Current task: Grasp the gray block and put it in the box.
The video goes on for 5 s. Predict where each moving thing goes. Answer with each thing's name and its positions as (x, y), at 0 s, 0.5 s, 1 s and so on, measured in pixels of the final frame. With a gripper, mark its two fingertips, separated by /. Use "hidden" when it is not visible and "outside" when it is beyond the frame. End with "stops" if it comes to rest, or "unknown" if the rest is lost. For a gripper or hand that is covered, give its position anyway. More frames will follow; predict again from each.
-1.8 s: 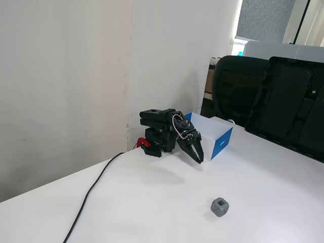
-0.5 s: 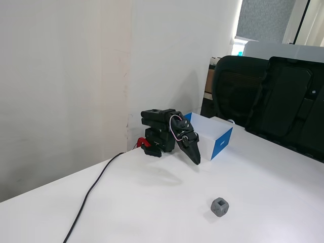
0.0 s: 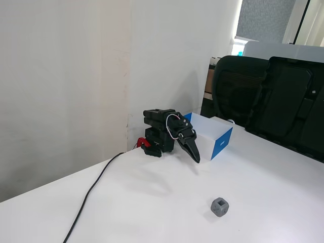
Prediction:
black robot gripper: (198, 162)/(199, 161) (197, 161)/(198, 161) (196, 163)/(197, 163) (193, 168)/(194, 168) (194, 172)/(195, 173) (201, 173)/(205, 174) (208, 175)/(217, 180) (210, 179)/(220, 185) (207, 185)/(214, 196) (209, 187)/(219, 202) (211, 190)/(223, 207)

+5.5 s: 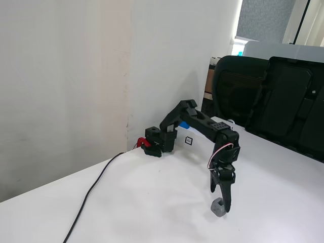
gray block: (220, 207) (220, 207) (220, 206) (220, 206) (218, 204) (216, 199) (213, 195) (212, 189) (213, 178) (213, 168) (216, 155)
black robot gripper: (213, 192)/(227, 212) (213, 195)/(224, 213) (216, 197)/(223, 209) (217, 197)/(223, 208) (215, 196)/(221, 206) (213, 192)/(218, 202) (210, 187)/(215, 198) (210, 182)/(215, 192) (210, 172)/(216, 180) (209, 161)/(216, 169) (211, 150)/(219, 155)

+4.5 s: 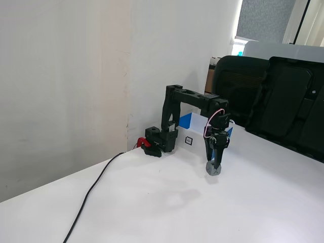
gray block: (213, 168) (216, 155) (218, 144) (216, 135) (214, 126) (204, 127) hidden hidden hidden hidden hidden
black robot gripper: (209, 161)/(216, 169) (211, 150)/(219, 155) (212, 140)/(222, 143) (210, 133)/(220, 133) (209, 125)/(219, 123) (200, 126)/(209, 124) (197, 127)/(214, 123) (200, 128)/(205, 128) (206, 130)/(209, 129) (213, 135)/(215, 134) (213, 143)/(215, 141)

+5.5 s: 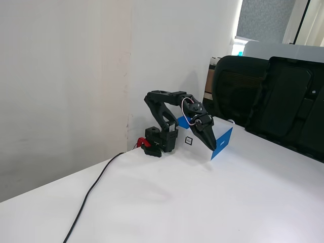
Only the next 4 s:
black robot gripper: (213, 150)/(215, 149) (212, 150)/(214, 148) (212, 150)/(214, 148) (211, 152)/(213, 149) (209, 155)/(211, 153) (208, 158)/(210, 156) (207, 159)/(209, 157) stops

